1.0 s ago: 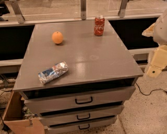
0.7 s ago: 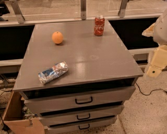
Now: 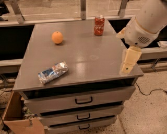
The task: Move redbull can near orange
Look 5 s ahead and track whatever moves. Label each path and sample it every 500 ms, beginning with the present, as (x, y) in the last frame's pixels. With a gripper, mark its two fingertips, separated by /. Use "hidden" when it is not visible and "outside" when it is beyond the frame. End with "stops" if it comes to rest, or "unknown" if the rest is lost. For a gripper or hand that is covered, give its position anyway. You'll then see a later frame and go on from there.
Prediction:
crumpled silver and blue Red Bull can: (53, 73) (53, 73) (53, 73) (53, 73) (53, 73) (52, 71) (51, 70) (59, 63) (75, 50) (76, 50) (80, 48)
robot gripper with cream fingers: (124, 75)/(117, 36) (105, 75)/(95, 39) (86, 76)/(75, 43) (75, 79)/(64, 47) (68, 82)/(57, 52) (63, 78)/(56, 57) (58, 75)/(55, 62) (66, 68)/(64, 56) (82, 56)/(80, 44) (82, 56)/(80, 44) (86, 54)/(83, 42)

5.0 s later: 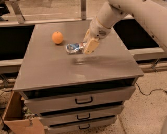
crumpled silver and blue Red Bull can: (80, 48) (81, 45) (82, 41) (82, 38) (79, 37) (77, 37) (76, 38) stops
robot gripper with cream fingers: (86, 54)/(83, 42) (87, 50)/(85, 39) (87, 46)/(86, 36) (86, 43)/(86, 33) (83, 42)/(83, 33) (81, 42)/(81, 32) (80, 43)/(80, 33) (79, 45)/(80, 32) (78, 49)/(81, 27) (86, 48)/(88, 22) (93, 46)/(96, 16)

